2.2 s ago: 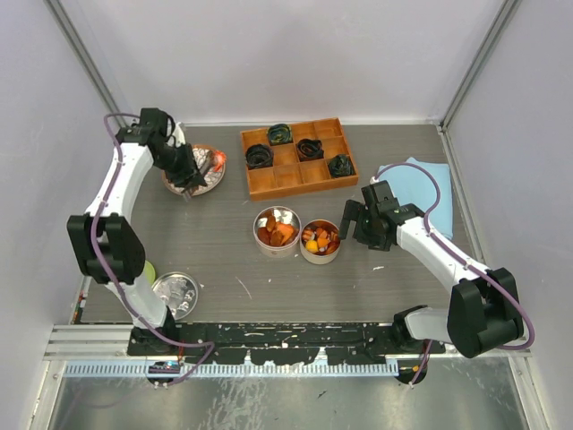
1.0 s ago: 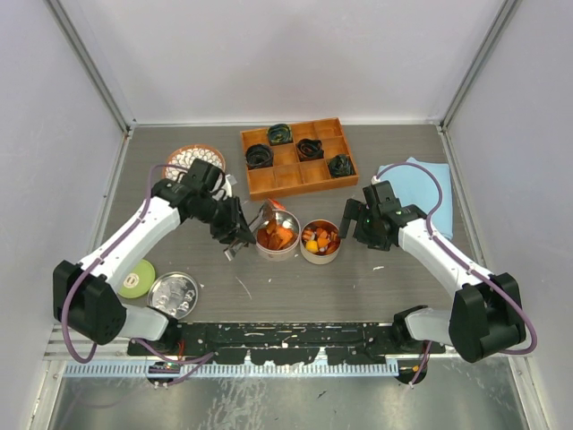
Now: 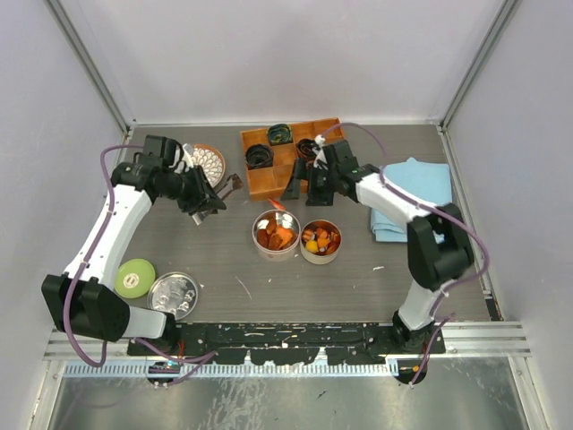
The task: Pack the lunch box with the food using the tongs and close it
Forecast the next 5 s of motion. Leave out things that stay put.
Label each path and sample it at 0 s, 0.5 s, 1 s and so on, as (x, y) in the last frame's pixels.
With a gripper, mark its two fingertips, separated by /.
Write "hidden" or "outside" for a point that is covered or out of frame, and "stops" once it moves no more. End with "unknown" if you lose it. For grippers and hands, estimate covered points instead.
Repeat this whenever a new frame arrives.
metal tongs: (219, 197) (230, 203) (243, 208) (257, 209) (263, 212) (267, 210) (270, 207) (271, 219) (265, 216) (257, 231) (254, 260)
red-orange shrimp: (277, 206) (277, 208) (278, 209) (278, 211) (278, 211) hidden hidden hidden hidden (271, 213) (272, 248)
large round lunch tin: (276, 235) (269, 252) (263, 266) stops
robot's left gripper: (219, 210)/(225, 207) (216, 214)/(223, 210) (239, 224)/(248, 222) (247, 222)/(259, 219) (253, 226)/(266, 222) (262, 225)/(276, 221) (268, 227)/(283, 226) (266, 233)/(274, 234) (265, 226)/(272, 226) (248, 255)/(256, 256) (246, 278)/(254, 279)
robot's right gripper: (282, 199)/(305, 204) (252, 232)/(272, 230) (299, 190)/(326, 190) (317, 204)/(346, 208) (317, 211)/(346, 215) (316, 219)/(344, 223) (316, 220)/(344, 224) (317, 221)/(345, 226) (317, 222)/(345, 226) (316, 224)/(343, 229) (317, 229)/(344, 236)

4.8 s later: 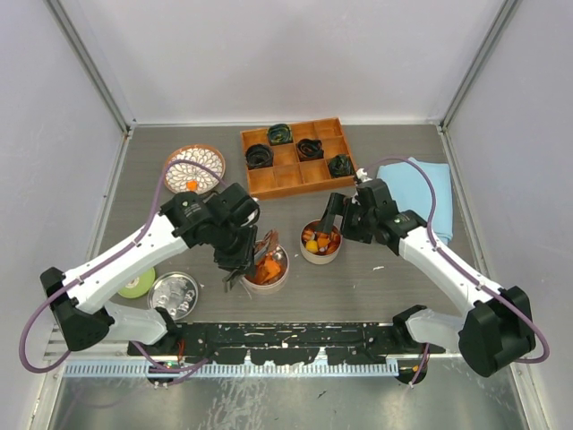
metal tongs: (253, 257) (255, 265) (257, 267) (233, 238) (209, 208) (187, 182) (180, 177) (183, 181) (183, 184) stops
red-orange shrimp: (271, 240) (275, 265) (277, 268) stops
robot's left gripper: (245, 273)/(253, 274) (243, 279)/(255, 281) (248, 280)/(258, 282) (241, 284)/(255, 288) (232, 243)/(245, 243) (189, 204)/(202, 200) (179, 187)/(191, 183) (178, 192)/(191, 187) (181, 196)/(190, 193) (178, 201)/(190, 197) (180, 202)/(189, 200)

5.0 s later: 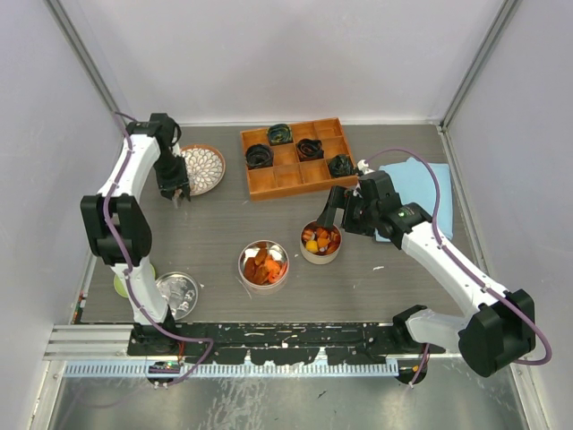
metal tongs: (182, 186) (208, 214) (234, 241) (250, 254) (253, 250) (243, 238) (233, 235) (226, 233) stops
small orange food piece: hidden hidden (266, 245) (272, 251) (279, 257) stops
robot's left gripper: (180, 202)/(189, 199) (190, 194)/(199, 192) (227, 257)/(237, 258) (240, 273)/(250, 275) (243, 267)/(257, 269) (216, 233)/(228, 231) (219, 243)/(232, 240) (218, 254)/(236, 251) (210, 247)/(241, 241) (183, 273)/(214, 257) (184, 276)/(205, 261)

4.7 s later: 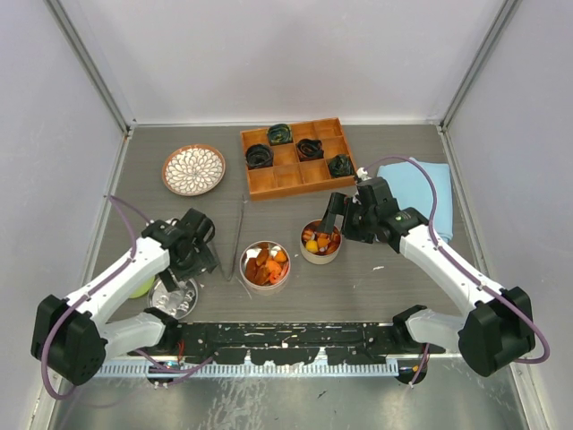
metal lid with pink printed top: (173, 296) (173, 296) (174, 294) (180, 286) (202, 247) (250, 256) (276, 266) (278, 266) (278, 266) (278, 253) (278, 250)
robot's left gripper: (179, 287)/(207, 270) (187, 278)/(206, 265) (193, 277)/(205, 268) (199, 272)/(200, 271) (209, 228)/(210, 228) (266, 259)/(267, 259) (278, 266)/(278, 267) (277, 269)/(277, 269) (271, 260)/(271, 264) (238, 223)/(254, 220) (231, 242)/(251, 230)
robot's right gripper: (318, 229)/(345, 235) (318, 230)/(345, 236) (318, 230)/(345, 237) (317, 230)/(345, 236) (310, 221)/(332, 215) (303, 248)/(302, 212) (293, 276)/(277, 242) (286, 266)/(280, 253) (287, 269)/(284, 263) (278, 254)/(279, 252) (275, 245)/(278, 246)

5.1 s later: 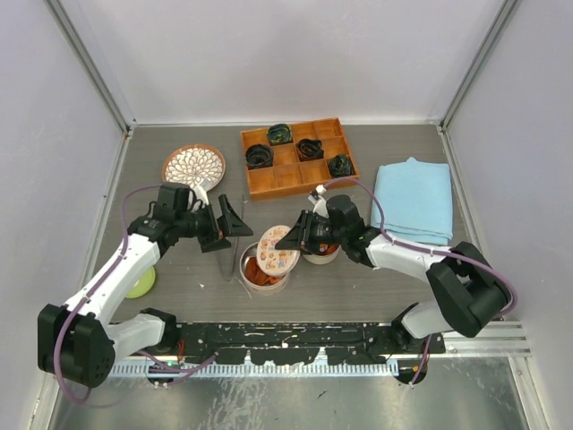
large round lunch tin: (265, 267) (268, 267) (273, 266) (278, 266) (281, 265) (279, 266) (276, 266) (275, 266) (275, 266) (273, 264) (271, 260)
metal lid with pink printed top: (278, 251) (279, 256) (281, 258) (286, 258) (288, 258) (283, 260) (277, 261) (275, 262) (275, 262) (273, 260) (271, 255)
robot's left gripper: (231, 244)/(251, 232) (239, 257)/(261, 246) (238, 260)/(262, 250) (241, 260)/(265, 252) (243, 259)/(268, 251) (251, 260)/(274, 253) (253, 260)/(271, 254) (250, 263)/(266, 258) (249, 273)/(261, 267) (248, 269)/(262, 261) (248, 256)/(259, 249)
robot's right gripper: (276, 247)/(278, 248) (278, 253)/(286, 258) (278, 250)/(293, 255) (283, 251)/(302, 256) (292, 251)/(313, 255) (290, 255)/(310, 259) (282, 261)/(302, 265) (280, 261)/(301, 262) (280, 263)/(299, 262) (279, 262)/(299, 261) (277, 255)/(297, 255)

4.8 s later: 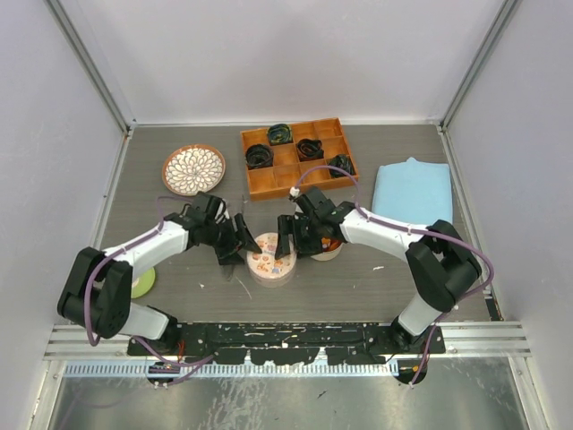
round green lid: (134, 278) (134, 278) (134, 278) (134, 278) (134, 278) (134, 278) (134, 278) (134, 278) (177, 240) (194, 234) (194, 235)
robot's left gripper: (244, 261)/(259, 251) (248, 253)/(257, 248) (246, 240)/(258, 234) (242, 244)/(257, 237) (246, 250)/(258, 244) (233, 244)/(252, 236) (144, 263)/(165, 237) (145, 272)/(164, 247) (190, 237)/(208, 217) (188, 242)/(207, 222) (172, 256)/(184, 243)
robot's right gripper: (277, 256)/(298, 256) (277, 246)/(297, 246) (274, 233)/(285, 233) (274, 236)/(291, 234) (288, 257)/(299, 256) (287, 249)/(304, 247) (287, 236)/(305, 233) (286, 239)/(304, 237) stops

